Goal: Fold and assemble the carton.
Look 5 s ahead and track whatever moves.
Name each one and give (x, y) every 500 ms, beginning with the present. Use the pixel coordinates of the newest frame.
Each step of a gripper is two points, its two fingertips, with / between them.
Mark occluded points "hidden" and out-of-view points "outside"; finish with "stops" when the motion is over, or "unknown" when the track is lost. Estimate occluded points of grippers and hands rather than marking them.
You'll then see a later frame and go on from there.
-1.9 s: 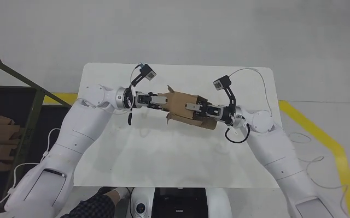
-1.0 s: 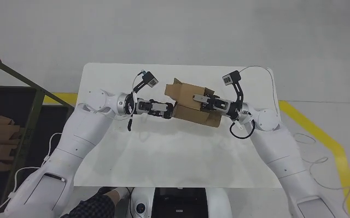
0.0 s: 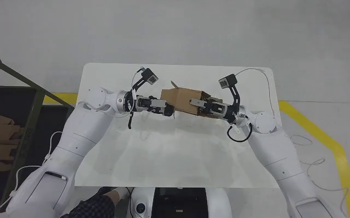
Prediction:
brown cardboard carton: (189, 102) (188, 103) (191, 100) (195, 93) (192, 93) (187, 102) (184, 107) (183, 114) (179, 121) (182, 114) (185, 111)
robot's left gripper: (174, 109)/(166, 104) (175, 108)/(166, 103) (173, 108)/(164, 102) (172, 110)/(163, 106) (174, 109)/(165, 105) (172, 108)/(162, 103) (171, 107)/(161, 102) (163, 97)/(151, 92) (162, 93)/(151, 89) (170, 105)/(159, 102) (168, 103)/(161, 101)
robot's right gripper: (190, 101)/(190, 101) (187, 106)/(187, 106) (193, 99)/(193, 99) (201, 89)/(201, 89) (194, 91)/(194, 91) (187, 104)/(187, 104) (187, 103)/(187, 103) (185, 114)/(185, 114) (180, 123)/(180, 123) (185, 111)/(185, 111) (187, 110)/(187, 110)

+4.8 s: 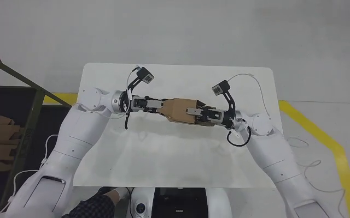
brown cardboard carton: (185, 111) (186, 110) (187, 109) (189, 108) (189, 109) (189, 110) (187, 110) (186, 110) (186, 111) (189, 109) (195, 105)
robot's left gripper: (171, 108)/(162, 105) (163, 100)/(161, 102) (162, 104)/(167, 107) (161, 105)/(167, 106) (163, 106)/(169, 107) (167, 109)/(173, 110) (169, 110)/(175, 112) (170, 109)/(176, 111) (171, 110)/(177, 113) (162, 104)/(167, 105) (157, 96)/(163, 115)
robot's right gripper: (186, 110)/(186, 110) (189, 107)/(189, 107) (190, 106)/(190, 106) (190, 108)/(190, 108) (190, 108)/(190, 108) (188, 110)/(188, 110) (187, 110)/(187, 110) (186, 110)/(186, 110) (187, 110)/(186, 110) (189, 108)/(189, 108) (196, 101)/(196, 102)

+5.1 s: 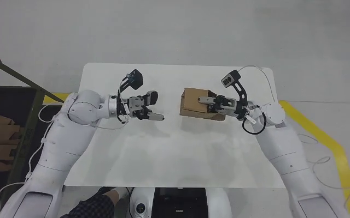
brown cardboard carton: (197, 104) (198, 102) (196, 106) (193, 108) (190, 111) (190, 112) (190, 111) (189, 110) (185, 106) (189, 110) (190, 112)
robot's left gripper: (158, 96)/(163, 119) (162, 93)/(168, 124) (159, 89)/(167, 120) (172, 91)/(175, 126) (178, 94)/(179, 129) (180, 98)/(180, 131) (183, 101)/(183, 126) (182, 101)/(183, 124) (178, 97)/(179, 120) (182, 100)/(182, 126) (185, 103)/(184, 128)
robot's right gripper: (198, 99)/(198, 100) (198, 98)/(198, 98) (197, 101)/(197, 101) (195, 101)/(194, 101) (189, 108)/(189, 108) (188, 109)/(188, 109) (188, 108)/(188, 108) (194, 102)/(188, 107) (198, 100)/(197, 100) (187, 106)/(186, 106) (178, 112)/(178, 112)

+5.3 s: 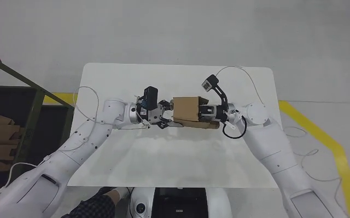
brown cardboard carton: (190, 112) (185, 107) (175, 100) (179, 106) (183, 112) (184, 114) (184, 112) (183, 112) (183, 111) (182, 111) (183, 114)
robot's left gripper: (183, 103)/(183, 127) (178, 100)/(178, 123) (168, 94)/(170, 114) (175, 103)/(176, 124) (176, 104)/(177, 126) (177, 106)/(178, 128) (175, 103)/(176, 125) (174, 99)/(176, 122) (176, 102)/(178, 124) (177, 104)/(178, 126) (179, 107)/(179, 128)
robot's right gripper: (178, 110)/(178, 110) (191, 103)/(191, 103) (202, 110)/(202, 110) (194, 112)/(194, 112) (204, 99)/(204, 99) (194, 107)/(194, 107) (215, 94)/(215, 94) (205, 111)/(205, 111) (197, 114)/(197, 114) (202, 105)/(202, 105) (198, 106)/(198, 106)

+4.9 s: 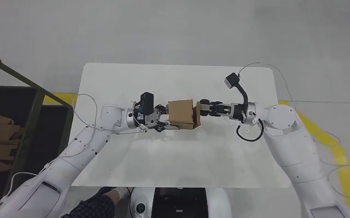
robot's right gripper: (197, 107)/(197, 107) (200, 111)/(200, 111) (197, 113)/(197, 113) (197, 112)/(198, 112) (197, 113)/(198, 113) (195, 113)/(196, 113) (192, 113)/(192, 113) (195, 112)/(196, 113) (194, 116)/(194, 116) (199, 111)/(199, 111) (192, 116)/(192, 116)

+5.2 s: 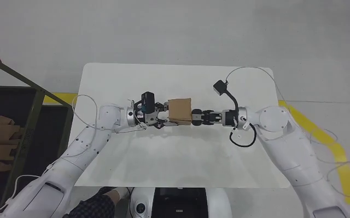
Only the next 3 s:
brown cardboard carton: (180, 112) (177, 112) (176, 117) (173, 118) stops
robot's left gripper: (176, 104)/(178, 125) (170, 105)/(173, 123) (167, 103)/(172, 131) (150, 88)/(160, 119) (119, 66)/(137, 89) (111, 59)/(130, 80) unknown
robot's right gripper: (189, 117)/(189, 117) (200, 109)/(200, 109) (201, 111)/(201, 111) (207, 98)/(207, 98) (244, 67)/(244, 67) (267, 65)/(273, 65) unknown

